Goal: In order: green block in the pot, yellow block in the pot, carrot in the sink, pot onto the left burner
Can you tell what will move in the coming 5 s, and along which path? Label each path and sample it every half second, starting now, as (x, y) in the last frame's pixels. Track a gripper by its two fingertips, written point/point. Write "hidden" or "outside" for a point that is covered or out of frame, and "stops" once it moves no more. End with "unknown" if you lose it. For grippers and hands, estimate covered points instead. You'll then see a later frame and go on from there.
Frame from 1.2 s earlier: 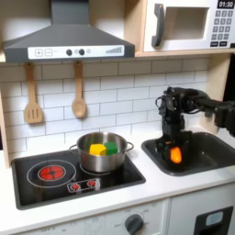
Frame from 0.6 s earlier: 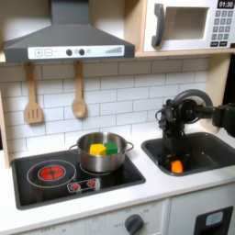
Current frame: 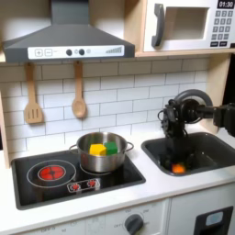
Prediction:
gripper: (170, 173)/(186, 168) (167, 161)/(183, 155) (155, 148)/(172, 142) (140, 141)/(156, 134) (129, 138)/(145, 131) (120, 134)/(136, 127) (110, 137)/(125, 129) (106, 144)/(121, 137) (109, 145)/(123, 138) (109, 145)/(124, 139) (115, 143)/(122, 140)

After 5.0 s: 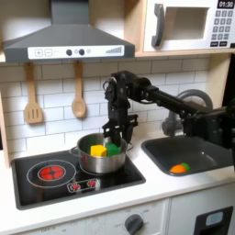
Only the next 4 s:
steel pot: (102, 153) (100, 154) (99, 155) (90, 156) (77, 159) (63, 162) (54, 164) (51, 164) (51, 166)
yellow block: (99, 152) (96, 153) (96, 153) (86, 155) (74, 158) (61, 161) (51, 163) (48, 164) (47, 165)
green block: (113, 150) (109, 151) (108, 151) (99, 153) (86, 154) (73, 157) (64, 159) (61, 159) (61, 160)
gripper: (115, 143)/(122, 140) (119, 142)/(119, 142) (119, 142)/(119, 142) (108, 143)/(109, 143) (96, 145)/(97, 144) (83, 147)/(83, 147) (75, 148)/(76, 148) (72, 147)/(73, 146) (68, 148)/(76, 143)

